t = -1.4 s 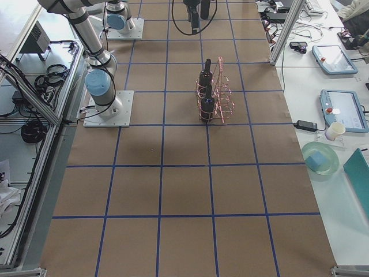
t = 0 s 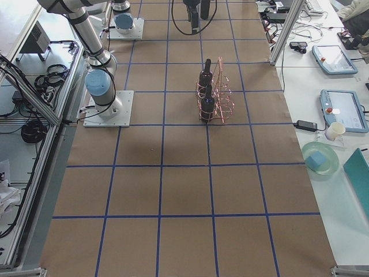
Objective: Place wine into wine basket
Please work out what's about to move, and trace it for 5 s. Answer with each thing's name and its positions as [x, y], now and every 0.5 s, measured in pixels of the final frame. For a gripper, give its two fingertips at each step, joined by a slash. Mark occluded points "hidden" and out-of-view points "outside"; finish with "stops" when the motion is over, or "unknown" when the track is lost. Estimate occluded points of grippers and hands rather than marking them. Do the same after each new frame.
dark wine bottle: [205, 6] [205, 6] [205, 6] [205, 6] [205, 6] [205, 6] [204, 5] [198, 9] [189, 20] [180, 32] [173, 42]
robot's left gripper: outside outside outside outside outside outside outside outside [186, 12]/[186, 15] [175, 22]/[176, 25] [173, 25]/[174, 28]

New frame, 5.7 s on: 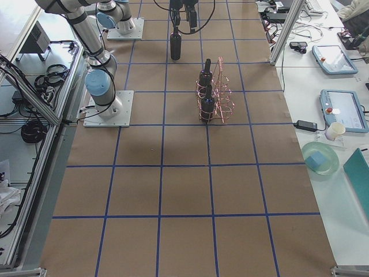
robot's left gripper: [175, 27]/[176, 30] [175, 27]/[176, 30] [177, 19]/[181, 26] [192, 1]/[196, 7] outside outside outside outside outside outside outside
robot's right gripper: [190, 23]/[193, 35] [189, 23]/[192, 35] [189, 24]/[192, 36] [188, 23]/[190, 35] [183, 13]/[183, 24] [182, 9]/[181, 19] [182, 14]/[181, 24] [179, 22]/[178, 31] [176, 26]/[176, 34] stops

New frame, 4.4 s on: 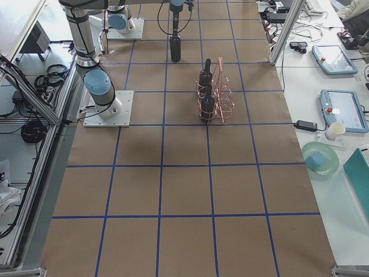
dark wine bottle: [175, 46] [176, 45] [177, 44] [179, 42] [183, 42] [183, 54] [187, 64] [197, 71] [207, 76] [208, 79] [208, 81]
robot's right gripper: [175, 27]/[175, 33] [175, 28]/[174, 33] [175, 28]/[175, 32] [178, 23]/[178, 27] [182, 24]/[182, 28] [181, 36]/[182, 40] [181, 48]/[182, 52] [198, 50]/[199, 55] [207, 56]/[207, 61] [208, 60]/[209, 65] [209, 62]/[209, 67]

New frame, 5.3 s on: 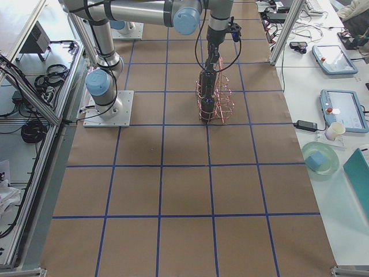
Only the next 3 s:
dark wine bottle: [208, 83] [207, 86] [206, 90] stops
robot's right gripper: [209, 63]/[210, 68] [209, 68]/[209, 73] [206, 74]/[207, 79] [204, 78]/[205, 83] [207, 76]/[208, 83] [206, 51]/[209, 63] [203, 29]/[207, 40]

